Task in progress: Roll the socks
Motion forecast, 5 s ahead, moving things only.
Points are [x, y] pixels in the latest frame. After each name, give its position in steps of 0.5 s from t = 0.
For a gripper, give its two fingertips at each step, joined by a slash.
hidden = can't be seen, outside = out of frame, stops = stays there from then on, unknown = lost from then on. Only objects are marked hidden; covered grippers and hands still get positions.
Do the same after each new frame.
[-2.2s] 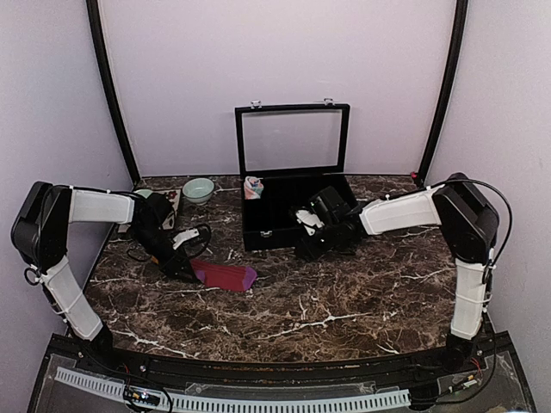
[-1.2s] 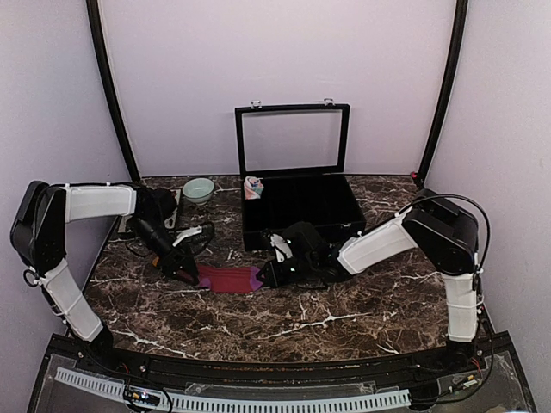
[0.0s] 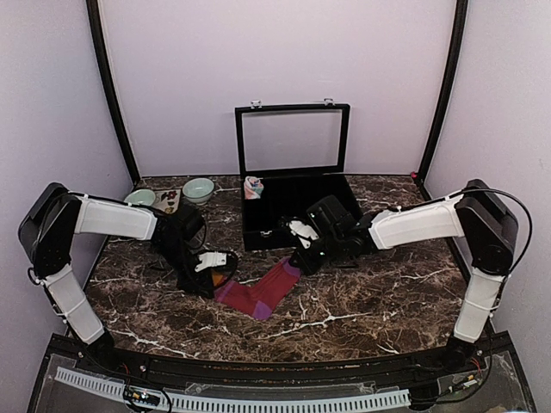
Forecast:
maroon sock with orange cuff: [257, 290] [255, 284] [250, 279] stops
robot's left gripper: [213, 291]/[212, 299] [218, 316]/[215, 324] [229, 321]/[226, 328] [242, 315]/[239, 326] [223, 271]/[222, 289] [189, 229]/[199, 254] [210, 251]/[215, 268] [233, 270]/[235, 282] [248, 278]/[249, 291] [247, 280]/[248, 292] [244, 279]/[245, 291]
robot's right gripper: [291, 262]/[291, 262] [271, 237]/[271, 237] [254, 226]/[254, 226] [239, 227]/[248, 218] [252, 204]/[277, 182] [254, 233]/[282, 208] [236, 335]/[243, 305] [223, 329]/[226, 310] [232, 335]/[236, 319] [237, 329]/[241, 318] [238, 326]/[240, 319]

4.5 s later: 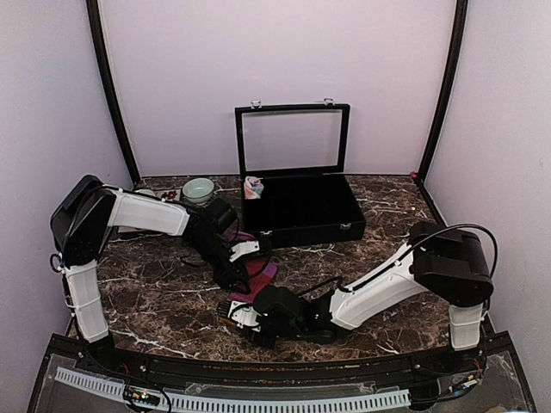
robot's left gripper: [247, 280]/[248, 292] [243, 279]/[245, 291] [243, 278]/[245, 290] [224, 272]/[229, 287] [188, 284]/[188, 306] [216, 305]/[210, 324] [226, 310]/[221, 324] [232, 308]/[228, 321] [235, 310]/[231, 323] [232, 314]/[227, 327] [231, 317]/[230, 320]
robot's right gripper: [238, 328]/[241, 317] [238, 326]/[240, 319] [235, 324]/[236, 319] [241, 324]/[241, 324] [252, 320]/[252, 320] [249, 317]/[249, 317] stops

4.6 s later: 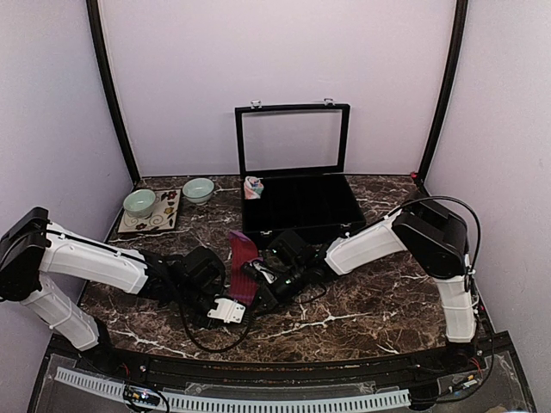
robot's left gripper: [232, 314]/[230, 321] [230, 319]/[230, 320] [231, 311]/[231, 311] [236, 314]/[236, 315] [230, 324]/[230, 325] [229, 322]/[229, 322] [229, 322]/[229, 322] [228, 322]/[228, 323] [228, 323]/[228, 323] [228, 323]/[228, 323] [208, 312]/[208, 320]
robot's right gripper: [251, 315]/[251, 315] [250, 315]/[251, 315] [262, 310]/[269, 307] [274, 289]/[304, 268] [287, 287]/[306, 269] [259, 330]/[264, 307] [240, 336]/[242, 317] [242, 338]/[243, 320] [240, 335]/[242, 317] [243, 324]/[243, 323] [244, 323]/[244, 323]

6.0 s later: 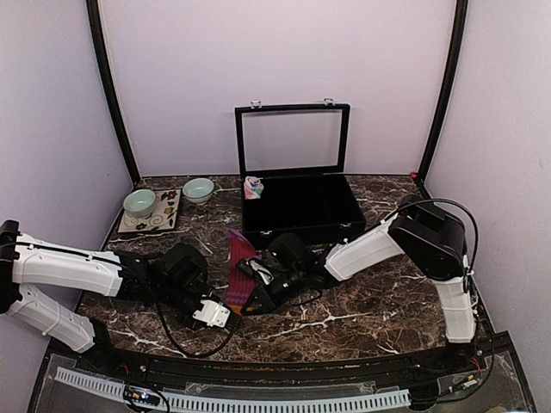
robot's left gripper: [226, 313]/[222, 322] [236, 309]/[233, 316] [235, 312]/[231, 319] [236, 308]/[231, 315] [236, 311]/[235, 313] [237, 309]/[236, 311] [238, 310]/[237, 311] [237, 316]/[237, 317] [236, 323]/[236, 324] stops
robot's right gripper: [245, 315]/[245, 314] [246, 314]/[246, 314] [246, 315]/[246, 315] [248, 316]/[248, 316] [245, 314]/[249, 314] [253, 311]/[261, 309] [275, 317]/[299, 295] [308, 283]/[342, 268] [284, 302]/[309, 275] [242, 331]/[246, 307] [240, 339]/[240, 319]

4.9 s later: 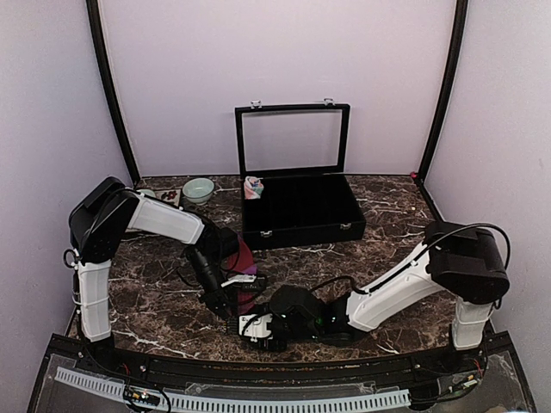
robot's left gripper: [235, 324]/[235, 325] [235, 324]/[235, 325] [233, 324]/[231, 326] [215, 307]/[212, 318] [193, 293]/[189, 308] [216, 314]/[209, 327] [226, 312]/[220, 323] [230, 313]/[223, 323] [231, 316]/[223, 327] [229, 315]/[224, 322] [228, 312]/[225, 318]
robot's right gripper: [242, 338]/[242, 318] [239, 337]/[239, 322] [238, 330]/[238, 325] [239, 326]/[239, 326] [235, 326]/[235, 326] [235, 322]/[235, 322] [237, 321]/[237, 321] stops

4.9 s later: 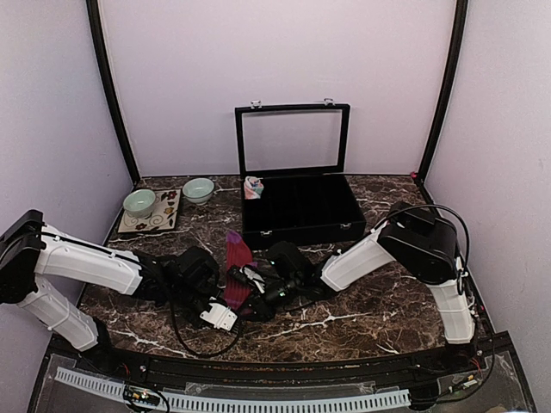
maroon sock with orange cuff: [238, 274] [238, 274] [239, 273] [240, 275] [241, 276] [241, 278] [236, 279] [231, 280] stops
robot's left gripper: [228, 312]/[224, 318] [228, 314]/[224, 321] [229, 316]/[228, 317] [236, 320]/[235, 321] [237, 320]/[237, 321] [234, 323]/[234, 324] [228, 327]/[228, 327] [227, 327]/[227, 328] [225, 328]/[225, 329] [205, 304]/[204, 314] [200, 286]/[201, 297]
robot's right gripper: [239, 320]/[239, 320] [239, 320]/[239, 320] [239, 319]/[241, 316] [249, 309]/[265, 293] [294, 300]/[320, 281] [296, 301]/[318, 280] [249, 327]/[252, 305] [234, 339]/[233, 324] [231, 329]/[231, 329] [232, 329]/[232, 329] [236, 330]/[237, 330]

